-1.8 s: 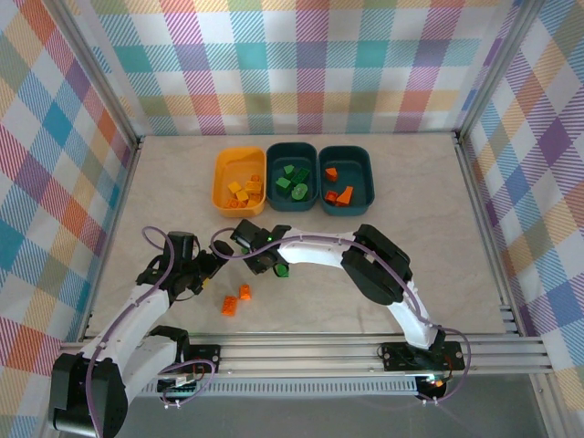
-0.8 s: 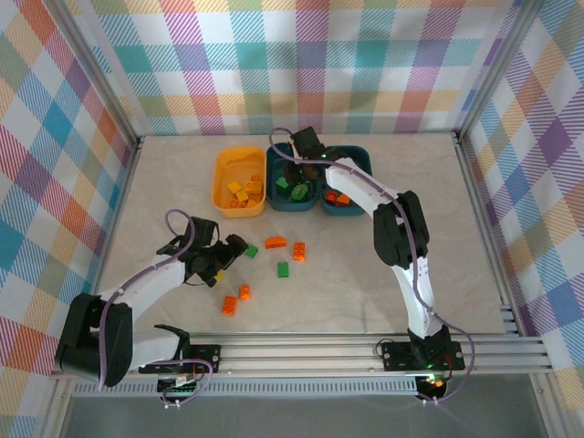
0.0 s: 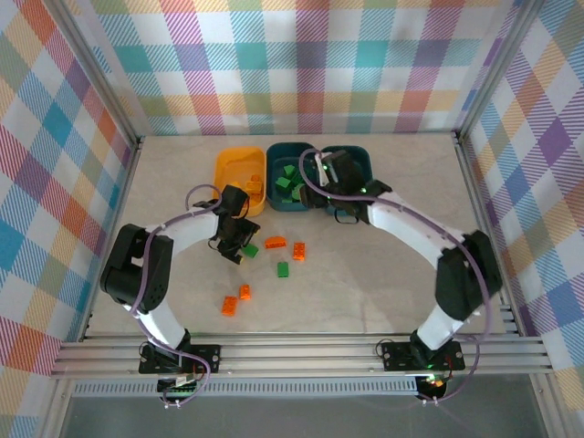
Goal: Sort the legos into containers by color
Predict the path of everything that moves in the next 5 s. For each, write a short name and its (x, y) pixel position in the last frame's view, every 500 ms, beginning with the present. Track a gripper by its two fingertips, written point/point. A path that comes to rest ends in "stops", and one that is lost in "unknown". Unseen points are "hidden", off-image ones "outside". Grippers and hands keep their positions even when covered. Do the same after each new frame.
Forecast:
green square lego brick: (250, 250) (250, 250) hidden hidden hidden (295, 179) (295, 178) (295, 178) (295, 178) hidden hidden
robot's left gripper: (243, 257)/(255, 237) (247, 258)/(257, 243) (247, 257)/(253, 248) (271, 196)/(280, 187) (285, 183)/(302, 176) (243, 179)/(274, 168) (191, 276)/(218, 257) (193, 270)/(219, 250) (195, 271)/(221, 251) (220, 267)/(243, 250) (227, 267)/(249, 251)
robot's right gripper: (306, 193)/(323, 189) (322, 216)/(340, 213) (329, 221)/(346, 219) (335, 229)/(352, 226) (338, 226)/(359, 223) (309, 248)/(332, 243) (270, 266)/(291, 260) (274, 270)/(287, 266) (271, 253)/(280, 250) (287, 180)/(296, 178) (281, 178)/(298, 175)

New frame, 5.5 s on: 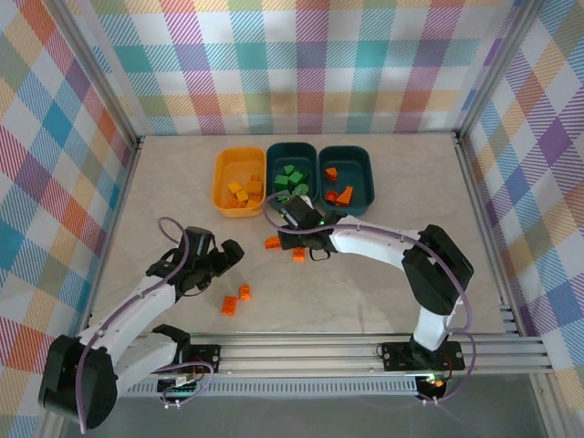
orange rectangular lego brick: (298, 251) hidden hidden hidden hidden (340, 179) (340, 179) (340, 179) (340, 179) (340, 179) hidden
small orange lego brick: (245, 292) (245, 292) (245, 292) (245, 292) (245, 292) (245, 292) (245, 292) (256, 293) hidden hidden hidden
robot's left gripper: (213, 272)/(237, 253) (214, 274)/(238, 255) (229, 269)/(254, 252) (266, 257)/(292, 249) (240, 249)/(268, 239) (184, 275)/(203, 248) (188, 280)/(205, 253) (189, 281)/(206, 253) (192, 282)/(208, 255) (194, 281)/(210, 254) (207, 291)/(232, 275)
robot's right gripper: (288, 235)/(311, 230) (294, 252)/(310, 248) (314, 214)/(323, 213) (340, 178)/(352, 178) (328, 187)/(345, 187) (245, 280)/(264, 271) (238, 290)/(255, 282) (252, 289)/(265, 282) (264, 284)/(275, 278) (264, 286)/(274, 280) (281, 260)/(289, 257)

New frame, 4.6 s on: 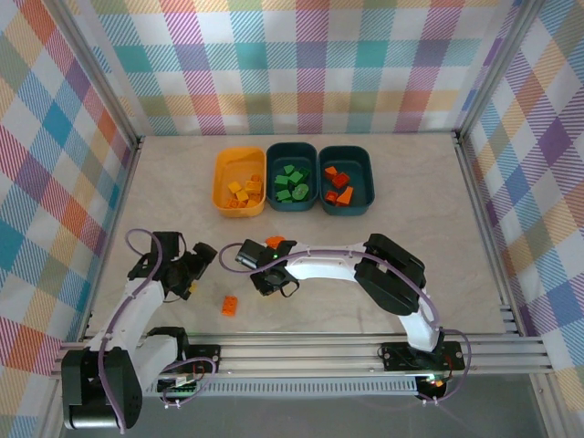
wide orange lego brick: (229, 306) (229, 306) (229, 306) (231, 305) (247, 294) (276, 268) (306, 242) (327, 210) (332, 195) stops
robot's left gripper: (195, 283)/(213, 257) (209, 292)/(235, 280) (219, 302)/(243, 300) (226, 299)/(240, 298) (233, 295)/(243, 294) (235, 296)/(248, 297) (277, 264)/(286, 265) (335, 192)/(344, 193) (331, 184)/(342, 184) (302, 200)/(332, 203) (265, 233)/(296, 233)
robot's right gripper: (264, 285)/(272, 280) (291, 246)/(299, 244) (344, 187)/(352, 188) (340, 184)/(354, 186) (349, 184)/(369, 187) (360, 204)/(380, 208) (365, 221)/(385, 226) (380, 219)/(402, 228) (377, 219)/(399, 228) (374, 221)/(396, 229) (371, 221)/(394, 230)

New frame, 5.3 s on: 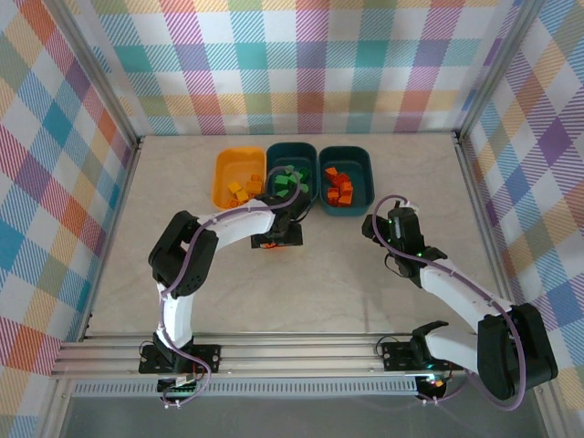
long curved orange lego: (275, 242) hidden hidden hidden hidden hidden (351, 204) stops
robot's left gripper: (261, 242)/(290, 240) (263, 247)/(286, 245) (266, 243)/(285, 242) (275, 236)/(294, 236) (327, 176)/(346, 177) (332, 181)/(354, 183) (323, 182)/(349, 185) (232, 195)/(271, 198) (197, 213)/(233, 209) (178, 226)/(211, 223) (181, 219)/(212, 215)
robot's right gripper: (370, 220)/(393, 229) (370, 221)/(392, 230) (369, 221)/(392, 230) (370, 221)/(391, 230) (371, 220)/(393, 228) (371, 220)/(393, 228) (370, 220)/(393, 228) (368, 212)/(397, 221) (351, 187)/(382, 185) (370, 215)/(403, 206) (378, 221)/(409, 216)

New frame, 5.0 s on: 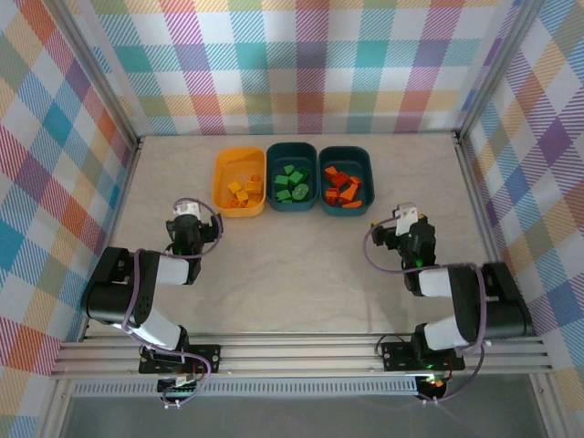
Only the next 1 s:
robot's right gripper: (379, 220)/(410, 215) (385, 207)/(415, 206) (384, 208)/(414, 207)

